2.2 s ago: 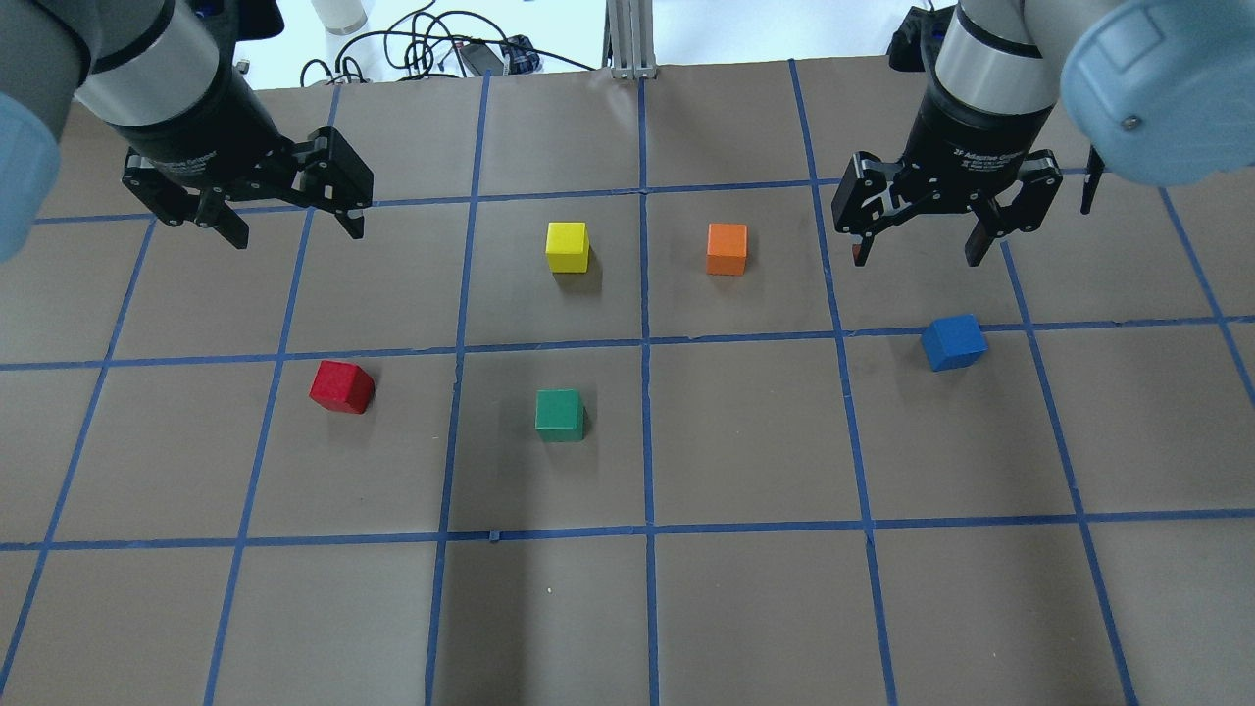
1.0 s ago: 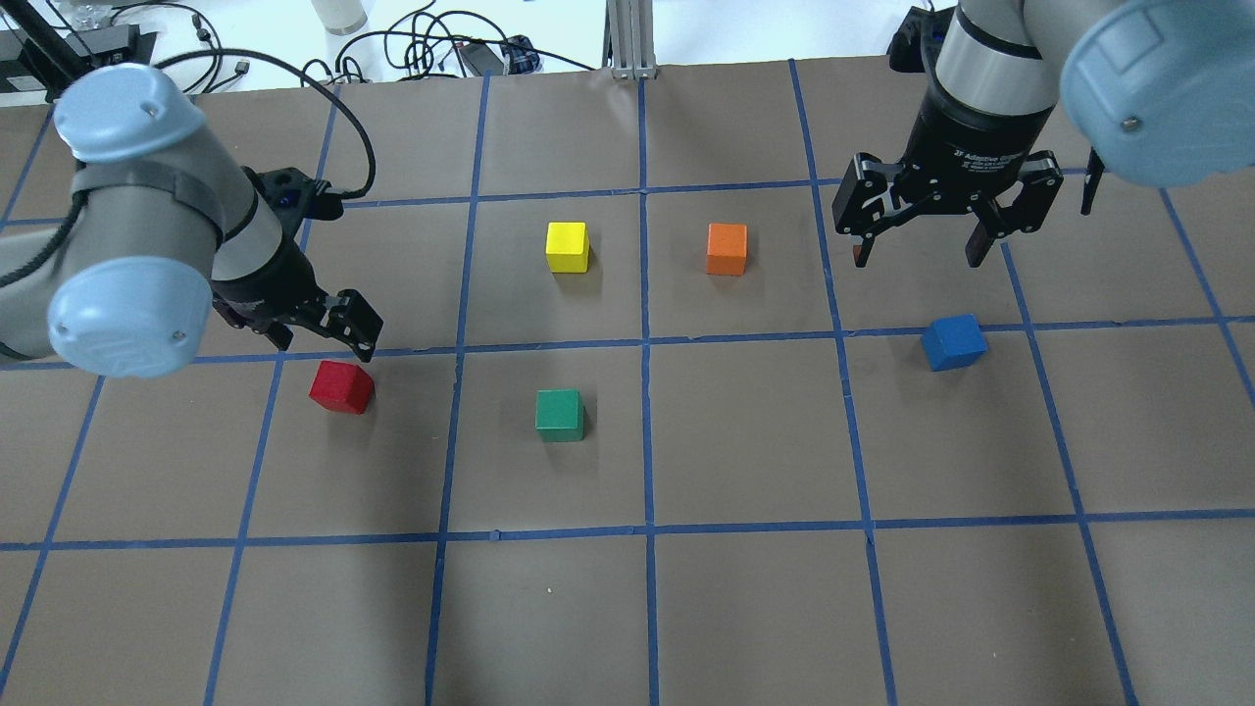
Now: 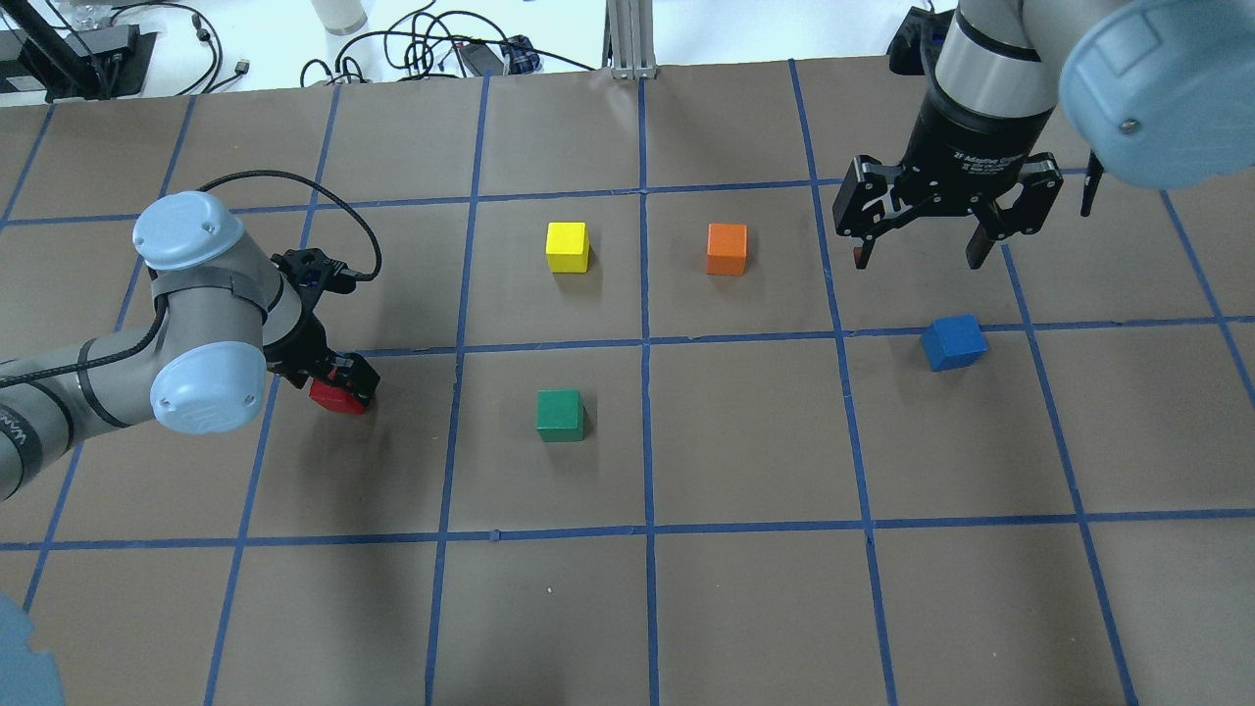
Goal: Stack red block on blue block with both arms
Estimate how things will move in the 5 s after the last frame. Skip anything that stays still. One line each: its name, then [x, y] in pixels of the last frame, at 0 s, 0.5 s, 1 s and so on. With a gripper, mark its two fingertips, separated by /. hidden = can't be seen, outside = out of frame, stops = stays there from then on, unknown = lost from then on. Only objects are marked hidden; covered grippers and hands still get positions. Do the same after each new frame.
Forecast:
red block: [341, 386] [352, 374] [432, 315] [581, 306] [603, 311] [621, 316] [635, 320] stops
robot's left gripper: [306, 382]/[366, 398] [325, 372]/[362, 381] [411, 313]/[452, 315] [560, 304]/[603, 300] [624, 331]/[665, 329] [625, 324]/[665, 322] [582, 287]/[651, 285] [452, 250]/[531, 249] [326, 237]/[420, 233] [287, 221]/[390, 215] [274, 218]/[378, 211]
robot's right gripper: [863, 261]/[966, 262] [863, 263]/[966, 263] [864, 263]/[967, 263] [867, 264]/[971, 263] [872, 269]/[975, 268] [870, 269]/[972, 270] [867, 264]/[968, 265] [848, 239]/[946, 243] [758, 223]/[846, 232] [683, 232]/[765, 236] [620, 276]/[694, 282]

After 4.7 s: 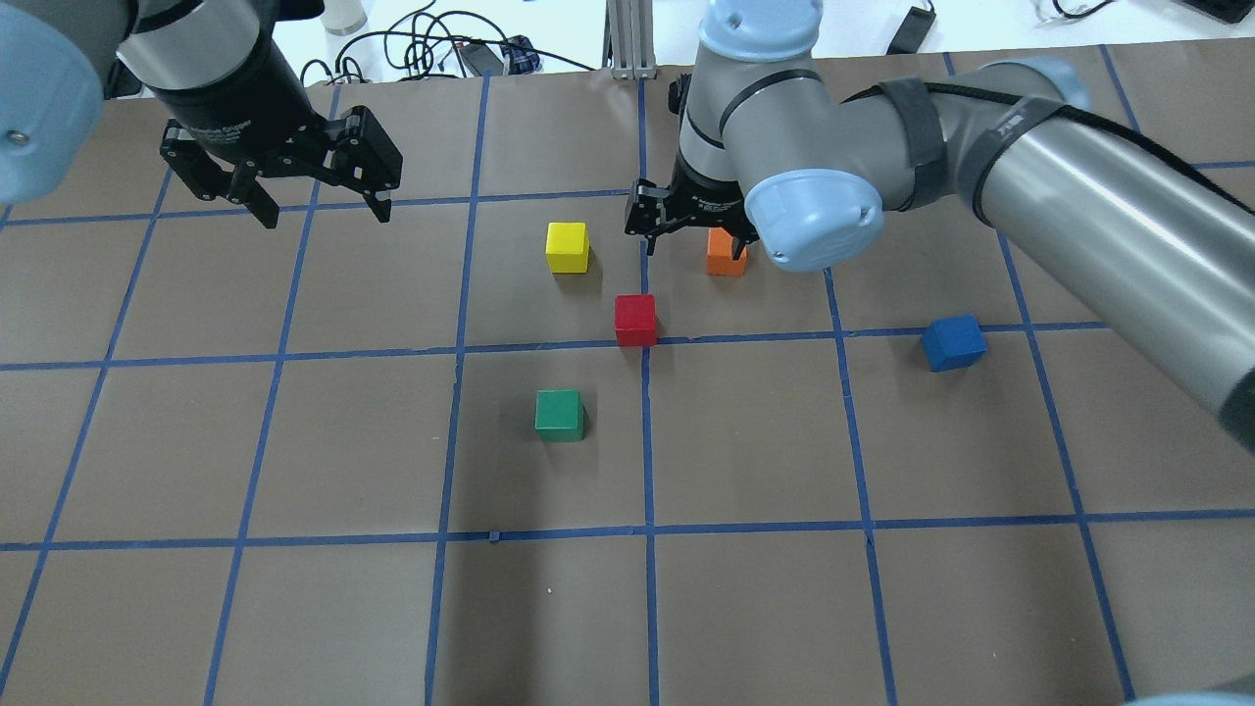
red block: [635, 320] [635, 320] [635, 320] [635, 320] [638, 299] [711, 256] [837, 238] [928, 260] [969, 273] [980, 280] [977, 292]
robot's right gripper: [656, 246]/[734, 251] [610, 290]/[682, 296] [608, 316]/[677, 321] [605, 326]/[668, 331] [613, 320]/[653, 323] [672, 263]/[717, 265] [811, 244]/[857, 245] [907, 278]/[952, 274] [941, 283]/[985, 278] [956, 296]/[998, 288] [953, 313]/[995, 305]

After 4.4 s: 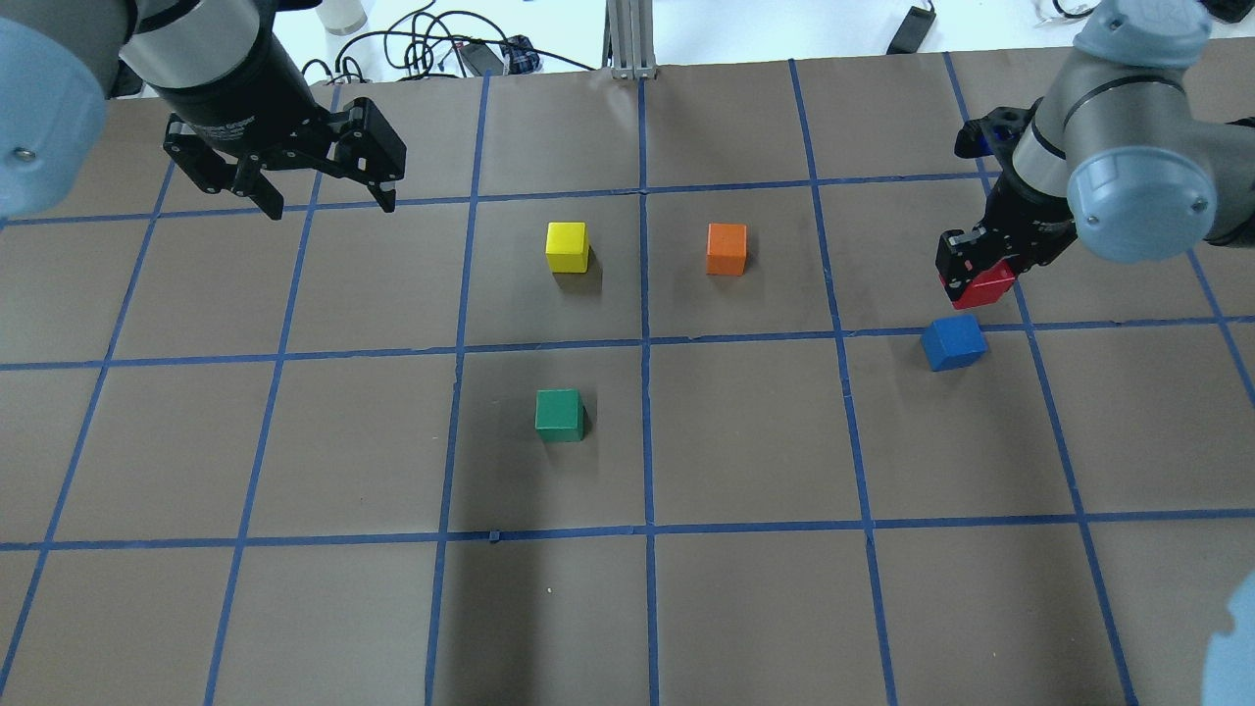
red block: [980, 278] [978, 290] [975, 302] [973, 313] stops
robot's right gripper: [952, 293]/[995, 286] [954, 309]/[996, 301] [951, 320]/[992, 312] [948, 327]/[989, 320] [949, 330]/[990, 322] [949, 331]/[991, 323] [939, 327]/[1009, 314] [954, 296]/[1029, 283] [967, 224]/[1058, 215] [907, 229]/[1000, 215] [849, 242]/[943, 227]

